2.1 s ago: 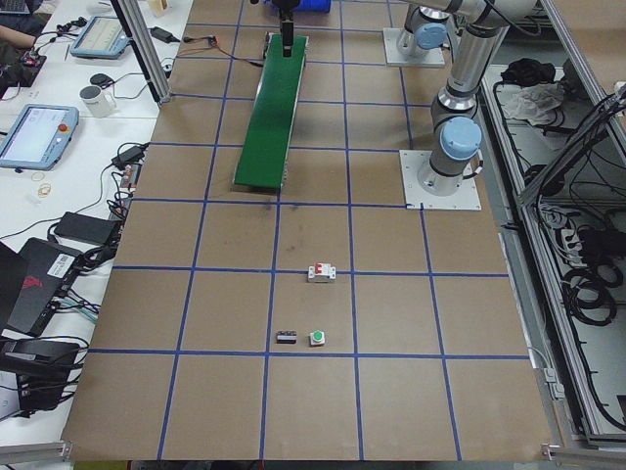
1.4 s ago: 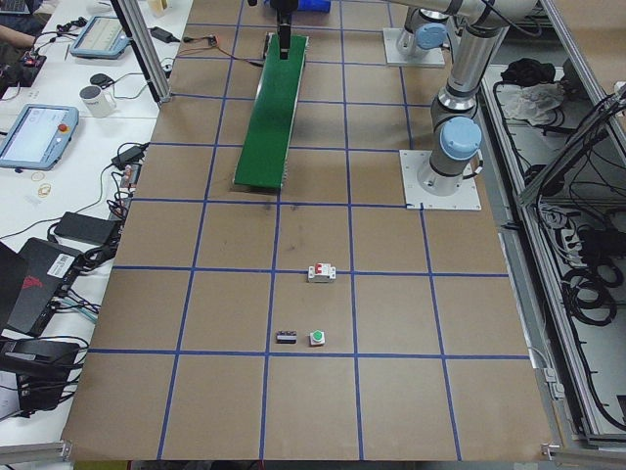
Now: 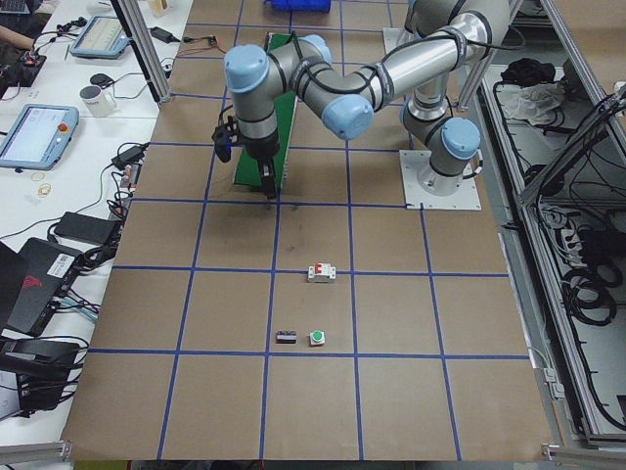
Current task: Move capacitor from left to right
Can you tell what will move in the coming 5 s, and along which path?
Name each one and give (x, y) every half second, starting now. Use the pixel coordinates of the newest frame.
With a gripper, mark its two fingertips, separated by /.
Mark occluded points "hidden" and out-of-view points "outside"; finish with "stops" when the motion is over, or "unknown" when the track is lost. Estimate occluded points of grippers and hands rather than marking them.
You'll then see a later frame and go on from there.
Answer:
dark cylindrical capacitor: (287, 337) (287, 337) (287, 337) (287, 337) (287, 337) (287, 337) (287, 337) (281, 316) (275, 291) (268, 263) (261, 211)
robot's left gripper: (272, 197)/(269, 170) (286, 299)/(283, 268) (288, 339)/(287, 307) (280, 342)/(281, 311) (278, 346)/(281, 314) (278, 346)/(282, 315) (280, 347)/(283, 318) (282, 340)/(284, 327) (280, 335)/(282, 323) (261, 269)/(262, 258) (250, 193)/(252, 184)

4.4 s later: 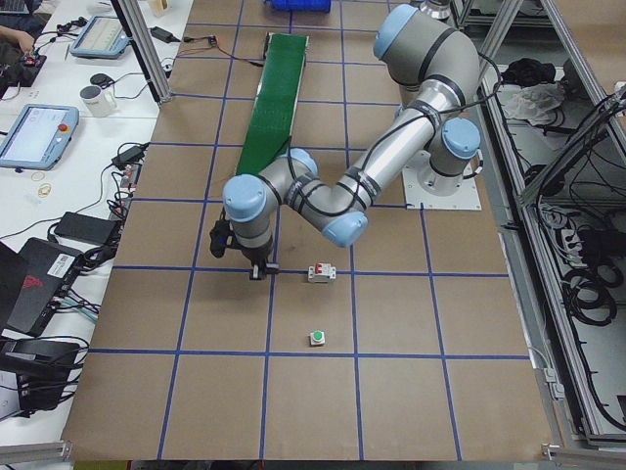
dark cylindrical capacitor: (269, 268) (261, 217) (254, 165) (252, 145) (255, 151) (259, 158) (259, 154) (258, 148) (257, 141) (260, 133) (262, 124)
robot's left gripper: (264, 278)/(265, 267) (251, 200)/(252, 191) (246, 151)/(248, 143) (247, 151)/(249, 143) (250, 159)/(252, 151) (255, 165)/(257, 157) (246, 162)/(248, 153) (255, 136)/(258, 114) (294, 104)/(293, 83) (309, 84)/(308, 63) (309, 83)/(307, 62)
robot's right gripper: outside outside outside outside outside (293, 16)/(292, 3) (283, 32)/(283, 20) (276, 40)/(275, 30) (276, 46)/(276, 37) (281, 48)/(280, 40) (281, 50)/(281, 42)

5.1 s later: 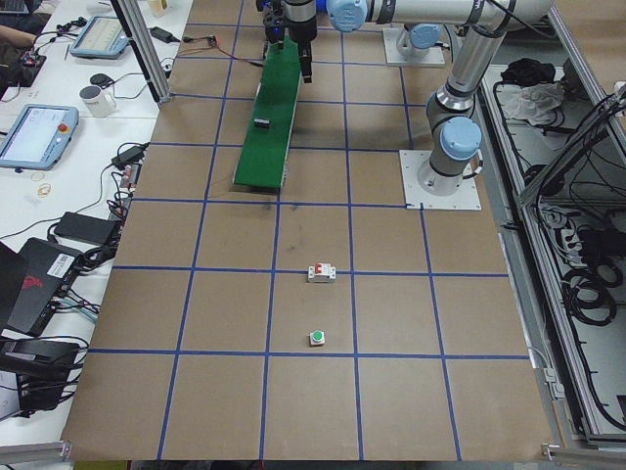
dark cylindrical capacitor: (262, 123) (264, 115) (266, 107) (268, 99) (269, 91) (271, 83) (272, 76) (274, 69) (276, 62) (277, 57) (277, 53)

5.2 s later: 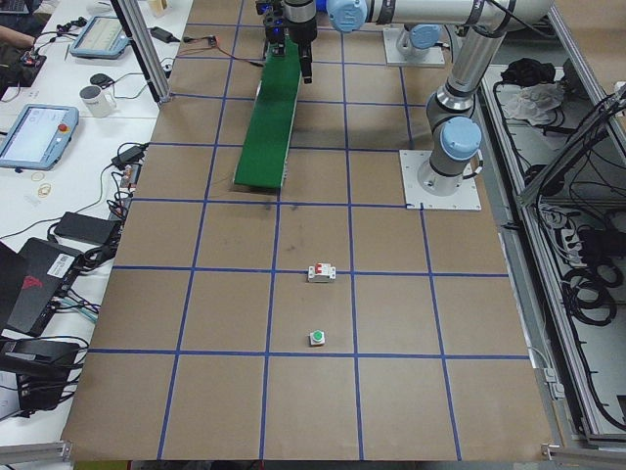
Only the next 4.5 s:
dark cylindrical capacitor: (278, 51) (279, 47) (279, 27) hidden hidden hidden hidden hidden hidden hidden
robot's right gripper: (282, 54)/(283, 48) (282, 51)/(283, 47) (282, 29)/(282, 25) outside outside outside outside outside outside (307, 4)/outside

